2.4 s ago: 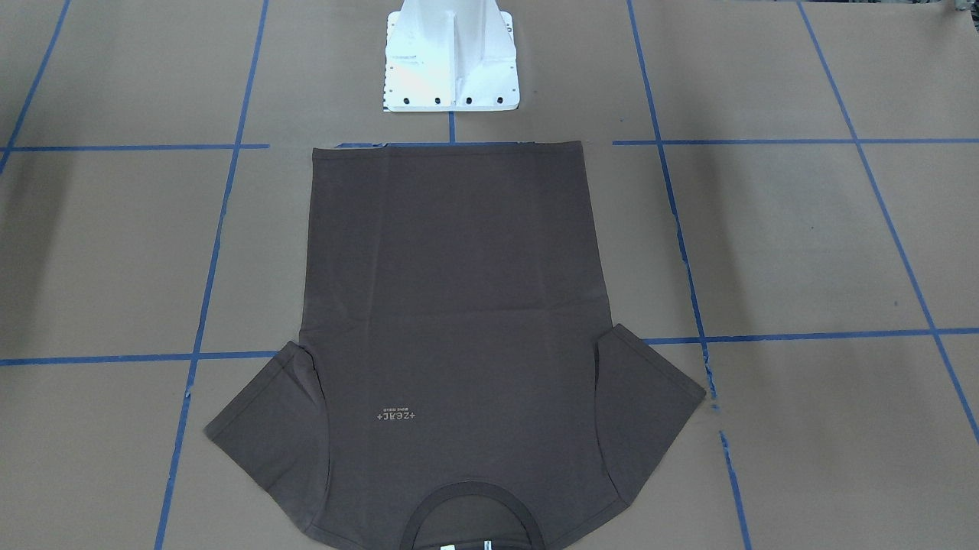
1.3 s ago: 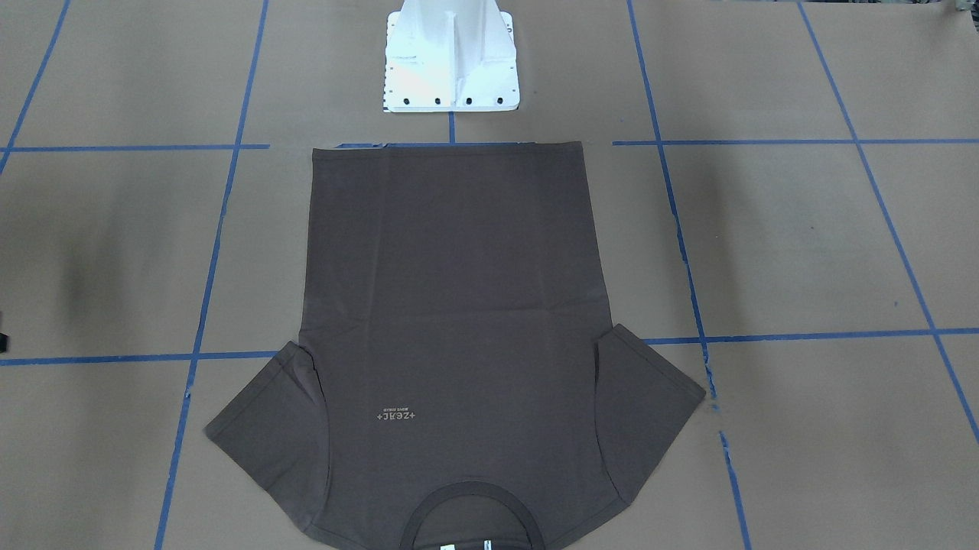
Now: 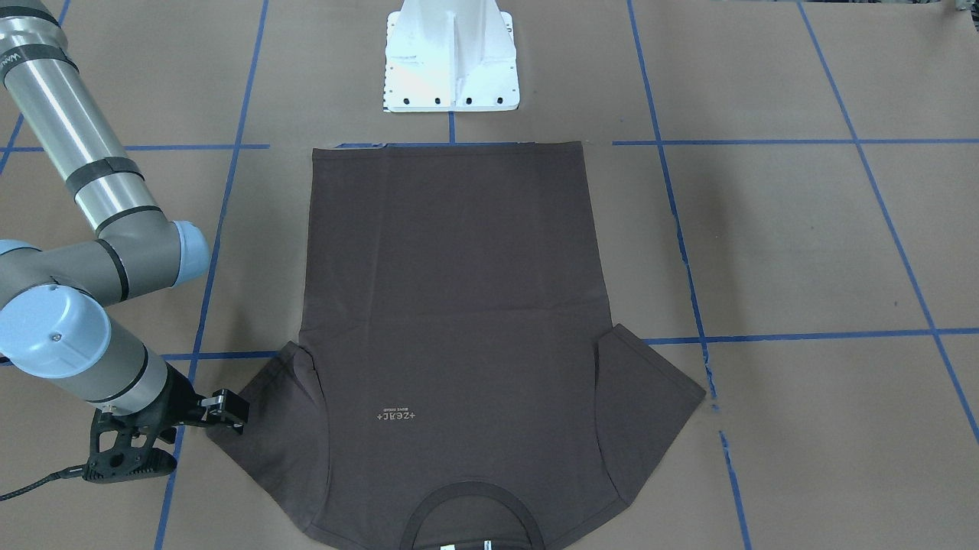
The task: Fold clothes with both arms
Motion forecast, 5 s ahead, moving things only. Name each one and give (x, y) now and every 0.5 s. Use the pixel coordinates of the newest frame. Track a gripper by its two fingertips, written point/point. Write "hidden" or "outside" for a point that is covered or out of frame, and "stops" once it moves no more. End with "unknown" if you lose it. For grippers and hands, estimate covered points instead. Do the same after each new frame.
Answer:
robot's left gripper: outside outside outside outside outside outside outside (907, 341)/(848, 330) (768, 375)/(713, 374) (725, 388)/(674, 387) (722, 392)/(672, 391)
robot's right gripper: (238, 429)/(176, 437) (240, 426)/(183, 433) (229, 429)/(208, 432) (241, 434)/(239, 434) (357, 422)/(355, 422) (402, 414)/(398, 415) (408, 397)/(351, 412) (293, 348)/(229, 354) (237, 312)/(170, 317) (227, 303)/(160, 315) (230, 304)/(163, 317)

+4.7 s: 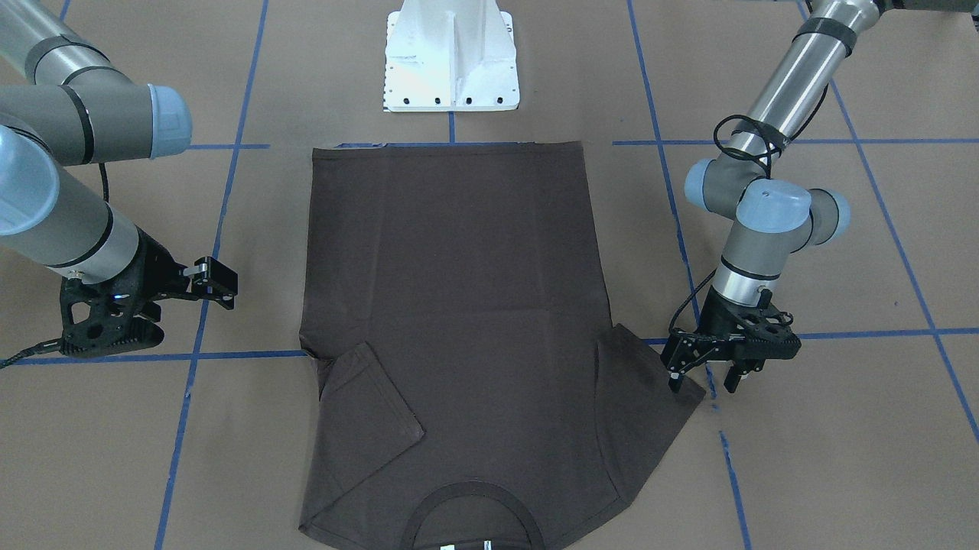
robot's left gripper: (725, 390)/(673, 390) (719, 394)/(671, 393) (702, 399)/(682, 398) (685, 399)/(683, 399) (624, 406)/(622, 406) (554, 427)/(552, 427) (560, 414)/(514, 415) (606, 353)/(550, 348) (648, 296)/(593, 289) (646, 273)/(590, 263) (646, 270)/(589, 259)
robot's right gripper: (229, 303)/(162, 315) (231, 305)/(164, 317) (231, 304)/(165, 317) (231, 305)/(165, 317) (230, 305)/(163, 317) (230, 305)/(163, 316) (231, 304)/(165, 316) (221, 287)/(156, 295) (273, 241)/(220, 245) (317, 189)/(267, 191) (344, 167)/(297, 170)

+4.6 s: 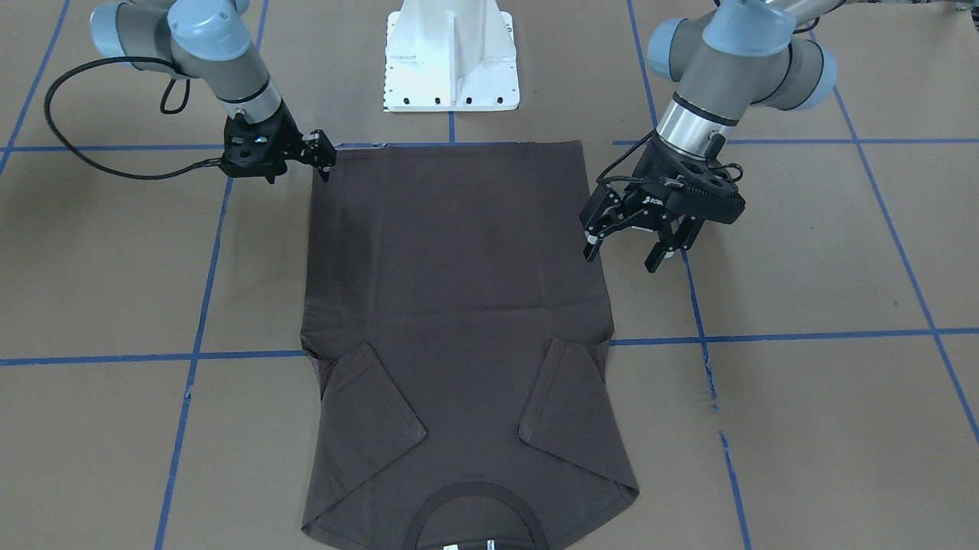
robot's left gripper: (646, 272)/(589, 261) (646, 270)/(589, 259) (646, 270)/(590, 259) (645, 268)/(589, 257) (646, 269)/(589, 257) (649, 268)/(594, 258) (639, 207)/(595, 207) (599, 153)/(562, 166) (584, 139)/(550, 153) (586, 142)/(555, 155) (582, 145)/(559, 154)
robot's right gripper: (323, 182)/(274, 184) (347, 165)/(299, 168) (344, 163)/(299, 165) (335, 162)/(298, 163) (319, 163)/(315, 164) (324, 158)/(322, 158) (332, 149)/(331, 149) stops

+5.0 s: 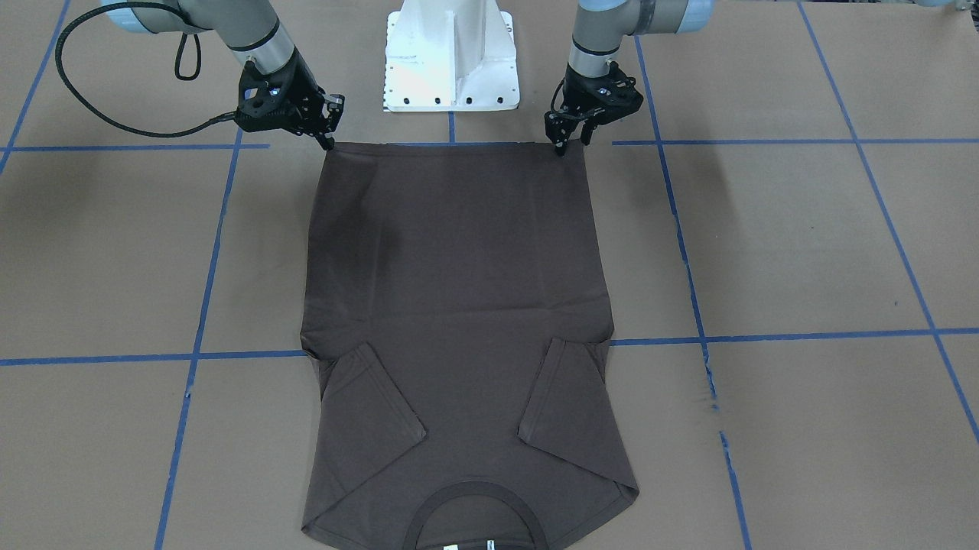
dark brown T-shirt: (460, 357) (460, 356) (460, 354) (460, 352) (450, 290) (452, 257) (455, 255) (456, 281) (456, 301) (456, 313) (457, 321)
robot's left gripper: (582, 145)/(559, 154) (579, 145)/(561, 153) (573, 146)/(572, 146) (564, 131)/(563, 131) (548, 79)/(547, 79) (557, 35)/(556, 35) (558, 66)/(557, 65) (595, 148)/(594, 148) (616, 225)/(615, 225) (639, 318)/(638, 318) (645, 356)/(644, 357)
robot's right gripper: (331, 148)/(330, 148) (330, 148)/(329, 148) (330, 149)/(329, 149) (330, 130)/(329, 131) (326, 69)/(325, 69) (319, 49)/(318, 50) (315, 106)/(314, 107) (293, 189)/(292, 189) (290, 266)/(288, 266) (292, 330)/(291, 330) (284, 364)/(283, 364)

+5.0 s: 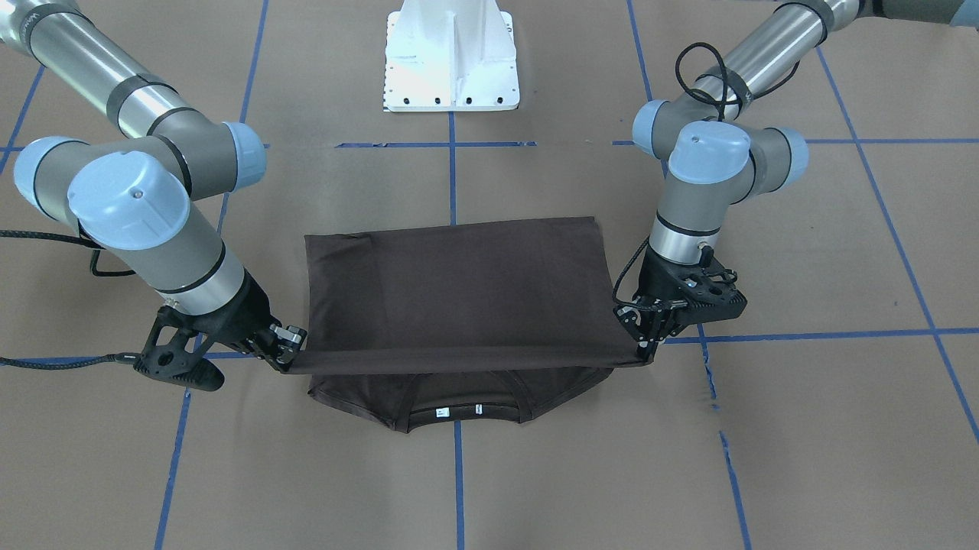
dark brown T-shirt: (457, 321) (457, 321) (457, 322) (457, 322) (457, 322) (457, 322) (457, 322) (432, 291) (403, 255) (375, 218) (369, 211)
robot's left gripper: (645, 357)/(644, 357) (631, 361)/(630, 361) (634, 362)/(625, 364) (650, 350)/(598, 355) (638, 335)/(584, 339) (637, 333)/(582, 336) (637, 333)/(583, 336) (637, 333)/(583, 336) (631, 328)/(578, 333) (594, 269)/(549, 276) (537, 183)/(503, 201)
robot's right gripper: (285, 365)/(283, 365) (291, 386)/(289, 386) (293, 390)/(288, 389) (316, 362)/(272, 356) (328, 266)/(280, 263) (335, 252)/(292, 250) (317, 254)/(314, 254) (307, 210)/(307, 210) (288, 101)/(288, 102) (309, 90)/(280, 97) (307, 126)/(260, 137)

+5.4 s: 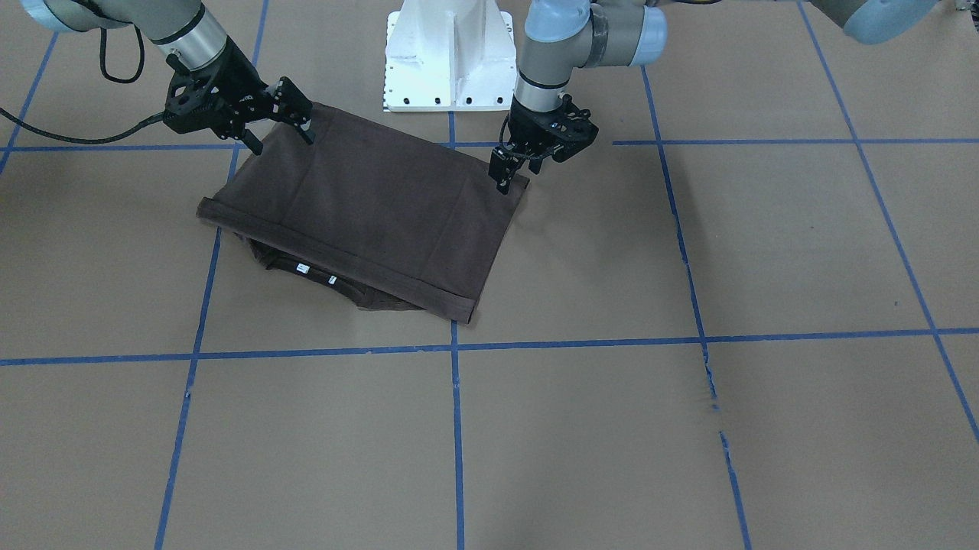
dark brown T-shirt: (369, 211) (369, 211) (369, 211) (374, 214) (397, 231) (421, 249) (436, 281) (441, 300) stops
robot's left gripper: (532, 174)/(504, 192) (532, 172)/(506, 189) (531, 174)/(508, 188) (519, 181)/(518, 182) (526, 181)/(526, 181) (571, 249)/(570, 250) (562, 369)/(561, 370) (541, 411)/(539, 412) (571, 421)/(538, 430) (608, 377)/(551, 387) (630, 299)/(569, 306)
robot's right gripper: (312, 146)/(264, 156) (312, 148)/(264, 158) (311, 148)/(263, 158) (311, 148)/(263, 158) (309, 148)/(261, 158) (309, 148)/(261, 158) (307, 150)/(259, 161) (307, 151)/(259, 161) (314, 157)/(266, 168) (327, 180)/(275, 189) (368, 189)/(312, 191)

